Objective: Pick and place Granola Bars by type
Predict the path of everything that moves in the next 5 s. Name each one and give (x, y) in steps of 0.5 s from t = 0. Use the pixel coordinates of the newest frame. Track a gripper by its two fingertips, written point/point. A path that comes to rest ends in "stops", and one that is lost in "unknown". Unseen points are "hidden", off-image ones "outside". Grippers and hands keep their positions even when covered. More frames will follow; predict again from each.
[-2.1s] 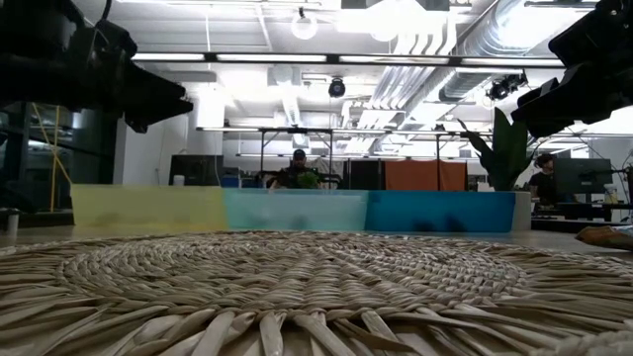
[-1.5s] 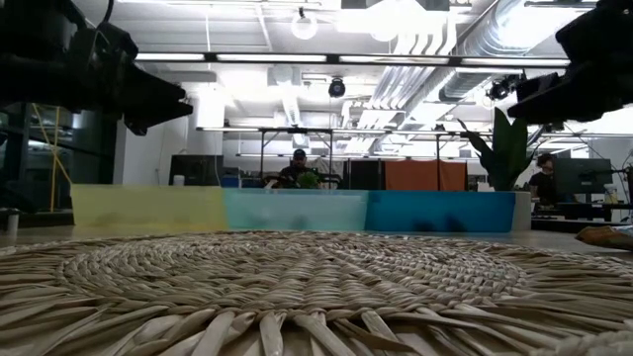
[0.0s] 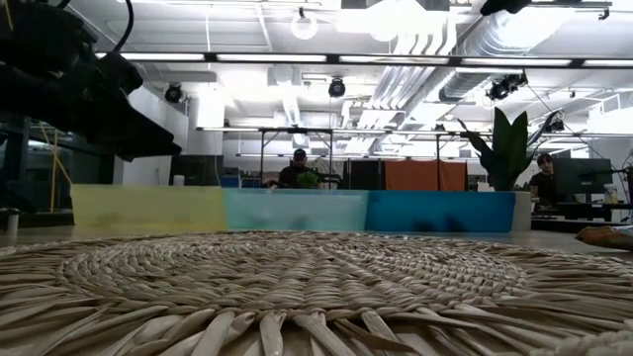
robot's right gripper: (484, 14)/(484, 14) outside (631, 107)/(631, 107) outside outside outside outside/(591, 193) outside/(597, 217) outside/(600, 246) outside/(604, 256) outside/(612, 257)

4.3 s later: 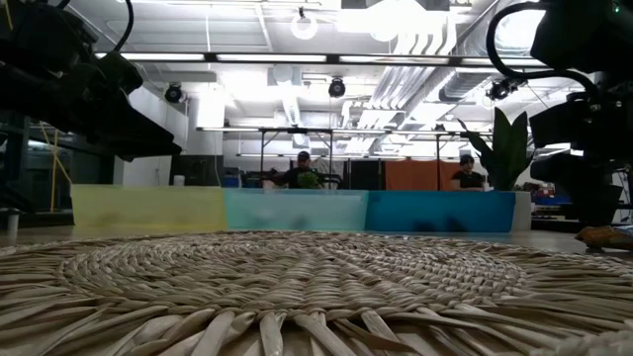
orange and pale blue granola bar: (615, 237) (612, 237) (592, 220) (502, 146) (406, 33) (382, 6) (335, 3) (253, 17) (211, 77) (213, 127) (204, 161)
robot's right gripper: outside/(606, 256) outside/(608, 257) (598, 239)/(580, 237) (463, 148)/(456, 154) outside outside outside outside (192, 62)/(196, 67) (197, 117)/(202, 123) (196, 135)/(202, 141)

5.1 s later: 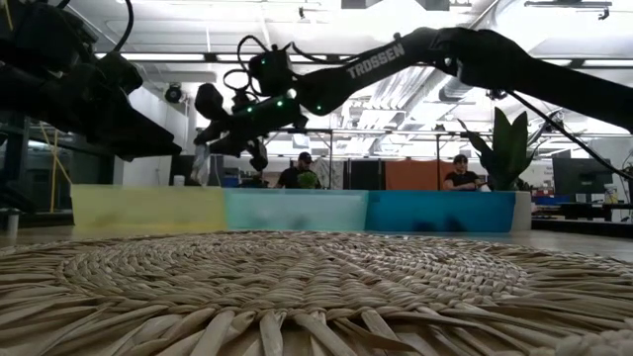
orange and pale blue granola bar: (201, 166) (207, 176) (209, 184) (208, 201) (206, 220) stops
robot's right gripper: (195, 140)/(201, 146) (207, 158)/(214, 163) (205, 164)/(215, 171) (200, 161)/(216, 173) (180, 92)/(190, 107) (228, 10)/(228, 26) outside/(343, 0) outside outside outside outside

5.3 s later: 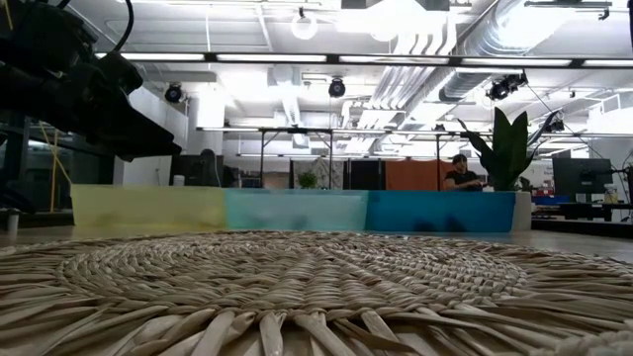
brown wrapped granola bar: hidden hidden hidden hidden hidden hidden hidden hidden hidden (186, 17) (187, 57)
robot's right gripper: outside outside outside outside outside outside outside outside outside outside (179, 49)/(184, 59)

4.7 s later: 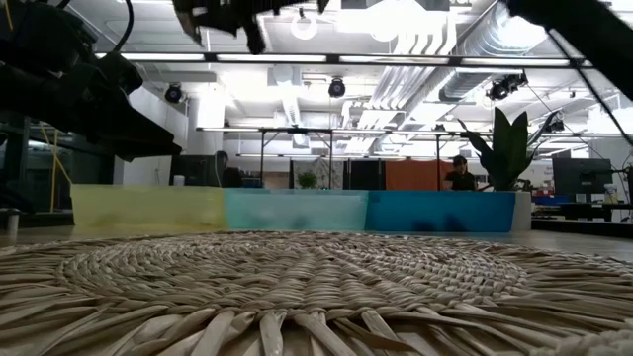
brown wrapped granola bar: (186, 17) (188, 84) (189, 132) (189, 176) (189, 220) stops
robot's right gripper: (179, 6)/(186, 16) (180, 75)/(186, 85) (200, 115)/(207, 123) (192, 157)/(200, 165) (198, 164)/(211, 176) (173, 123)/(184, 139) (235, 79)/(240, 90) (378, 9)/(367, 25) outside/(492, 13) outside/(625, 122) outside

